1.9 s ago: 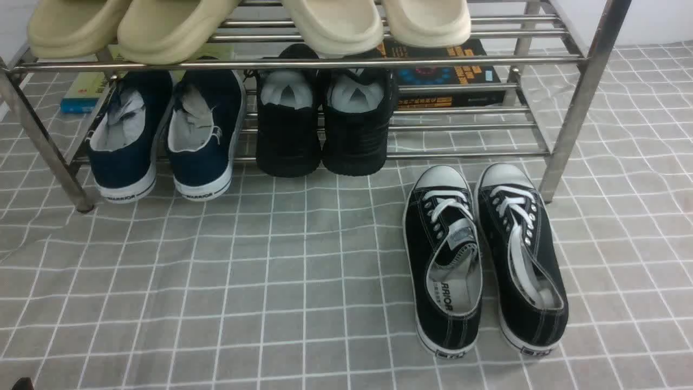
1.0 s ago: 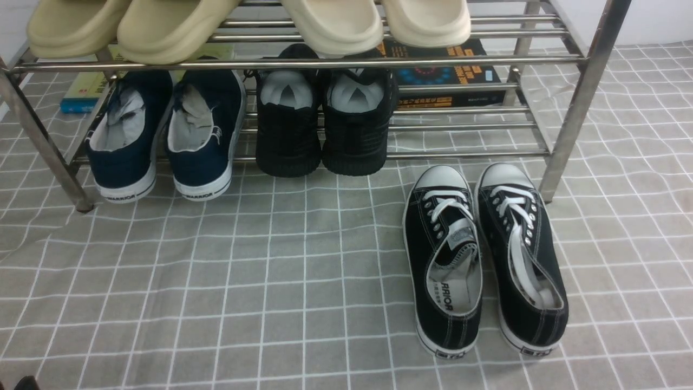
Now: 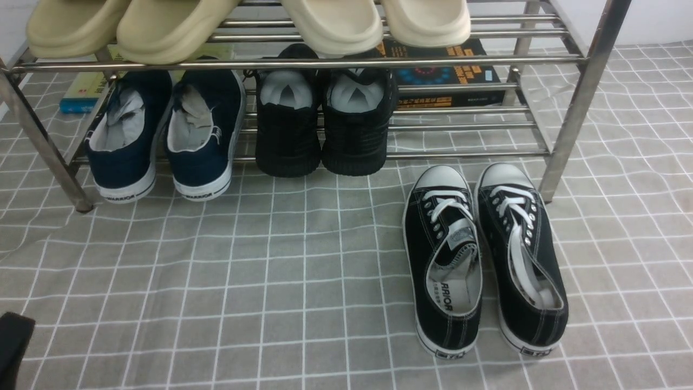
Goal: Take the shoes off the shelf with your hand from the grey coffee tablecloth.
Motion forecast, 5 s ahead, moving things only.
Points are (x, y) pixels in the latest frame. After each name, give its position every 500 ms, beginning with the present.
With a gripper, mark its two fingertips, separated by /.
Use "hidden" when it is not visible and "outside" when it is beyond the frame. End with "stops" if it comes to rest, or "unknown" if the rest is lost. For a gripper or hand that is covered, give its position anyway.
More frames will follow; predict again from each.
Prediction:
navy slip-on shoe: (131, 130) (131, 130) (130, 131) (127, 137) (123, 144) (107, 200) (102, 287) (95, 295) stops
robot's left gripper: (9, 336)/(15, 324) (49, 269)/(60, 259) (67, 140)/(103, 102) (68, 174)/(96, 136) (90, 174)/(93, 170) (51, 229)/(55, 226) (38, 328)/(43, 325) (27, 326)/(42, 316) outside/(24, 157) (140, 156)/(167, 134) (170, 166)/(180, 158)

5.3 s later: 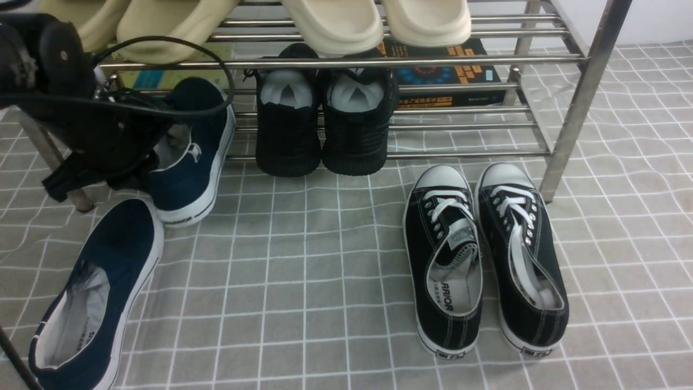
navy slip-on shoe: (191, 152) (194, 211) (198, 271) (199, 294) stops
robot's left gripper: (149, 181)/(151, 180) (145, 251)/(148, 250) (148, 325)/(151, 324) (149, 346)/(157, 343) (99, 314)/(119, 311) (127, 318)/(127, 318) (98, 310)/(100, 310) (38, 358)/(41, 358) outside stops

